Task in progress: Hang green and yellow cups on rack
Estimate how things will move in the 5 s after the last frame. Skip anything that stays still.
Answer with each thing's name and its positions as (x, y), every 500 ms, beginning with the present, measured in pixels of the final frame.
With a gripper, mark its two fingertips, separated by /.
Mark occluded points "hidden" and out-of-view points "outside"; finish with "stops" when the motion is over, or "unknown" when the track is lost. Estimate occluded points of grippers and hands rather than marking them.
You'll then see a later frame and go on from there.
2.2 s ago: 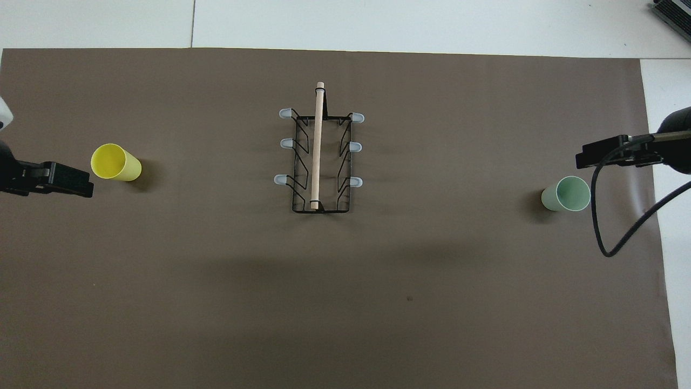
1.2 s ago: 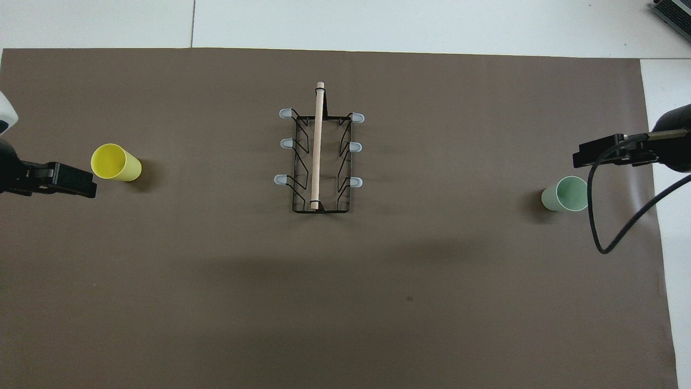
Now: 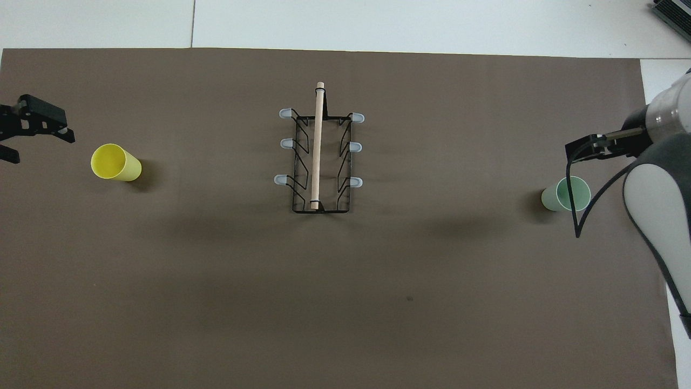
yellow cup: (116, 163) (116, 163) (116, 163) (116, 163) (117, 163) (119, 164) (119, 164) (121, 164) (118, 163) (102, 144) (92, 126)
robot's left gripper: (67, 137)/(15, 157) (69, 115)/(37, 154) (73, 108)/(58, 148) (66, 110)/(66, 149) (90, 131)/(96, 167) (106, 151)/(116, 184) (119, 148)/(133, 181) (123, 143)/(138, 177) (130, 152)/(139, 178) (108, 122)/(121, 150) (102, 107)/(111, 139)
robot's right gripper: (627, 151)/(572, 157) (610, 149)/(561, 163) (583, 152)/(543, 178) (570, 149)/(547, 189) (582, 146)/(582, 189) (554, 157)/(563, 196) (546, 160)/(550, 198) (530, 174)/(532, 210) (530, 177)/(537, 213) (539, 172)/(550, 207) (548, 177)/(558, 212)

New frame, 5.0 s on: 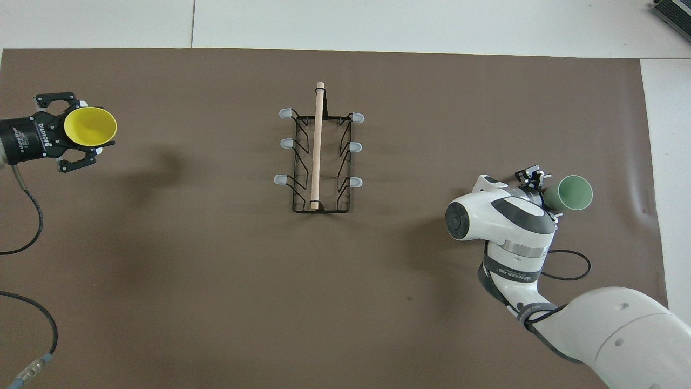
yellow cup: (91, 126) (109, 124) (171, 140) (220, 144) (248, 135) (261, 138) (265, 144) (267, 148) (271, 149) (274, 153) (275, 165)
pale green cup: (568, 193) (569, 193) (577, 190) (577, 190) (576, 189) (576, 185) hidden hidden (524, 184) (504, 175) (478, 147)
robot's left gripper: (101, 108)/(111, 139) (121, 101)/(122, 135) (182, 117)/(166, 146) (231, 116)/(207, 137) (263, 118)/(235, 130) (277, 122)/(248, 129) (280, 129)/(253, 134) (282, 134)/(256, 138) (284, 131)/(258, 136) (289, 139)/(263, 143) (288, 150)/(260, 154)
robot's right gripper: (548, 176)/(558, 211) (556, 174)/(568, 208) (561, 174)/(574, 208) (565, 180)/(573, 201) (564, 179)/(572, 200) (559, 176)/(566, 198) (560, 176)/(563, 199) (535, 174)/(534, 199) (513, 172)/(507, 199) (482, 156)/(473, 182) (443, 121)/(427, 147)

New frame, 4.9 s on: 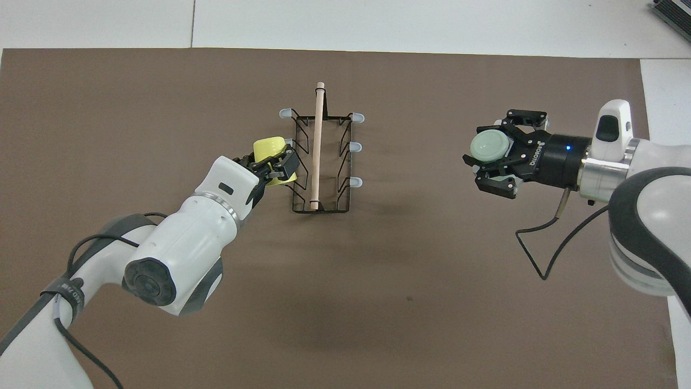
yellow cup: (274, 161) (277, 181) (281, 188) (284, 186) stops
pale green cup: (493, 147) (413, 147) (396, 151) (368, 165) (357, 170) (352, 173) (351, 173) (347, 176) stops
robot's left gripper: (287, 148)/(260, 152) (291, 163)/(263, 166) (291, 172)/(262, 176) (291, 163)/(262, 169) (298, 164)/(262, 172) (286, 163)/(240, 168) (204, 168)/(153, 164) (133, 165)/(77, 159) (90, 171)/(31, 165) (84, 178)/(25, 172) (84, 180)/(26, 175)
robot's right gripper: (457, 124)/(442, 150) (398, 123)/(377, 146) (386, 125)/(365, 147) (360, 138)/(340, 159) (348, 144)/(329, 165) (344, 147)/(326, 167) (344, 148)/(326, 168) (338, 151)/(321, 172) (338, 154)/(321, 174) (341, 154)/(322, 176) (347, 152)/(320, 184)

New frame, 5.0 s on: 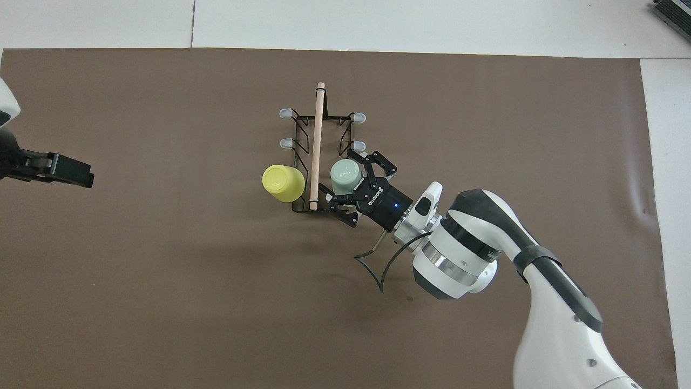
robot's right gripper: (347, 152)/(320, 184) (348, 155)/(321, 186) (352, 159)/(325, 190) (361, 164)/(334, 193) (369, 172)/(341, 200) (379, 178)/(351, 204) (394, 193)/(365, 218) (409, 207)/(380, 231) (413, 203)/(386, 230) (439, 175)/(414, 207) (468, 154)/(446, 188)

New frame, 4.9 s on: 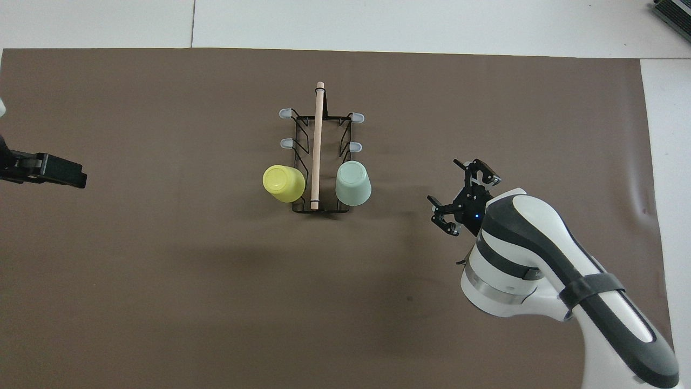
robot's right gripper: (463, 157)/(441, 191) (488, 136)/(472, 173) (525, 124)/(513, 163) (572, 115)/(565, 161) (589, 123)/(581, 171) (597, 139)/(582, 182) (613, 150)/(586, 182) (637, 158)/(594, 177) (669, 188)/(617, 200) outside/(640, 245) (667, 220)/(609, 222)

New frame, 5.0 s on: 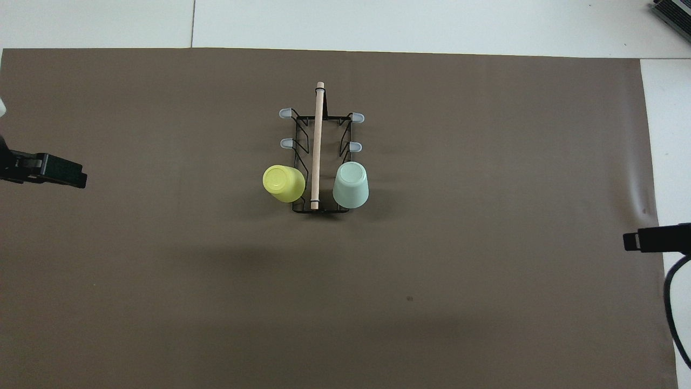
robot's right gripper: (669, 222)/(611, 224) (641, 183)/(588, 184) (633, 179)/(581, 181) (641, 179)/(586, 182) (650, 177)/(593, 180) (646, 177)/(590, 180) (644, 177)/(588, 180) (640, 176)/(584, 181) stops

